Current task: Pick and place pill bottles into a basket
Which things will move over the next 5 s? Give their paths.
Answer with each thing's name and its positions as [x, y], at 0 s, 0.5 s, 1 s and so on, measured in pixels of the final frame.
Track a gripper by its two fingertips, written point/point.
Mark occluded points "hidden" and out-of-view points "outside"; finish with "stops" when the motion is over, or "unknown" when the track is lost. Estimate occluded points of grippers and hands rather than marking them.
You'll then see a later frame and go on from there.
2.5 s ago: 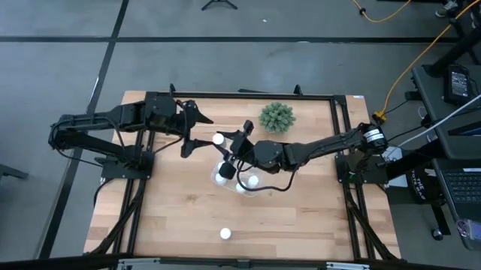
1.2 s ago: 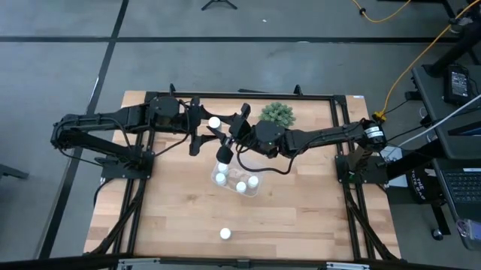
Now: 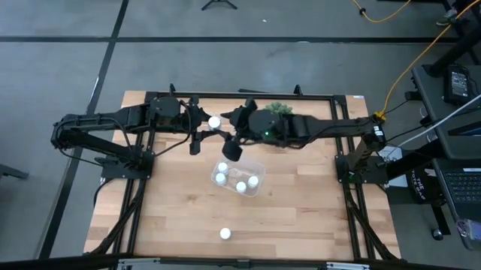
white pill bottle: [215, 124] [222, 129] [228, 129] [227, 128] [227, 125] [227, 124] [227, 123] [238, 126] [231, 148] [230, 158] [232, 165]
robot's left gripper: [220, 122]/[220, 131] [227, 126]/[227, 136] [232, 128]/[231, 137] [232, 126]/[232, 135] [232, 123]/[232, 132] [232, 124]/[232, 132] [232, 118]/[232, 135] [220, 106]/[223, 124] [199, 83]/[204, 101] [196, 90]/[201, 108] [197, 92]/[201, 110]
robot's right gripper: [213, 129]/[220, 115] [230, 122]/[235, 112] [225, 133]/[229, 124] [220, 135]/[223, 125] [223, 137]/[227, 123] [224, 132]/[227, 124] [224, 128]/[227, 121] [236, 133]/[239, 125] [230, 154]/[233, 146] [229, 168]/[232, 161] [231, 171]/[234, 165]

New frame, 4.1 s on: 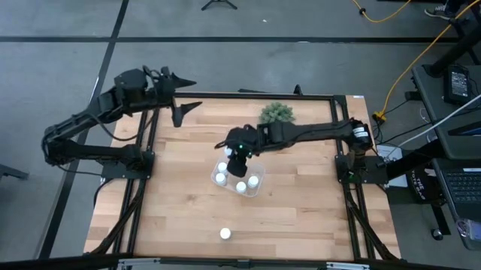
white pill bottle: [229, 152] [231, 159] [232, 167] [234, 168] [233, 169] hidden hidden [232, 170] stops
robot's left gripper: [197, 83]/[202, 101] [197, 92]/[201, 110] [197, 92]/[201, 110] [198, 93]/[201, 112] [198, 94]/[201, 112] [198, 94]/[201, 113] [193, 93]/[195, 112] [196, 118]/[192, 134] [201, 187]/[193, 205] [217, 206]/[210, 224] [224, 216]/[214, 234]
robot's right gripper: [229, 158]/[232, 150] [230, 169]/[233, 162] [232, 172]/[236, 166] [231, 173]/[235, 167] [229, 172]/[235, 164] [228, 168]/[233, 158] [230, 196]/[233, 180] [245, 217]/[246, 202] [273, 197]/[279, 186] [271, 198]/[277, 187] [265, 198]/[272, 188]

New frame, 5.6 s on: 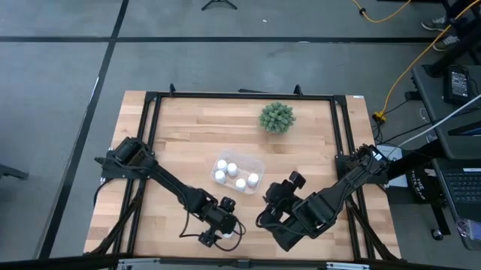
white pill bottle: [227, 234] [227, 232] [227, 230] hidden hidden hidden hidden hidden [246, 164] stops
robot's left gripper: [231, 220]/[221, 237] [234, 223]/[226, 237] [234, 224]/[229, 232] [237, 211]/[233, 219] [247, 187]/[244, 196] [249, 167]/[246, 175] [252, 155]/[249, 162] [253, 157]/[251, 165] [251, 158]/[249, 166] [251, 163]/[249, 170] [249, 162]/[248, 171]
robot's right gripper: [264, 197]/[271, 187] [268, 193]/[275, 183] [269, 191]/[276, 181] [269, 190]/[276, 180] [264, 174]/[272, 165] [267, 141]/[276, 133] [276, 116]/[285, 107] [285, 106]/[294, 98] [302, 103]/[312, 95] [304, 117]/[313, 109] [302, 117]/[311, 109]

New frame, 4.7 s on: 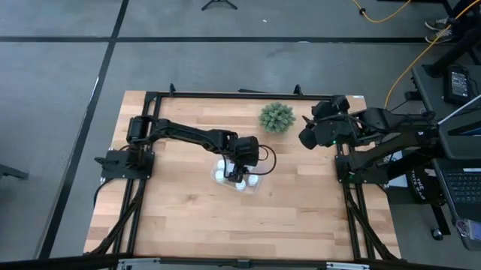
robot's left gripper: [250, 164]/[248, 171] [248, 157]/[246, 171] [242, 126]/[242, 146] [163, 80]/[176, 98] [184, 133]/[183, 148] [191, 154]/[187, 166] [192, 151]/[188, 164] [191, 145]/[190, 158] stops
robot's right gripper: [302, 117]/[311, 109] [303, 117]/[311, 108] [309, 117]/[317, 108] [345, 112]/[350, 105] [325, 128]/[328, 120] [315, 135]/[317, 128] [307, 144]/[309, 139] [309, 159]/[308, 148] [305, 160]/[304, 149] stops

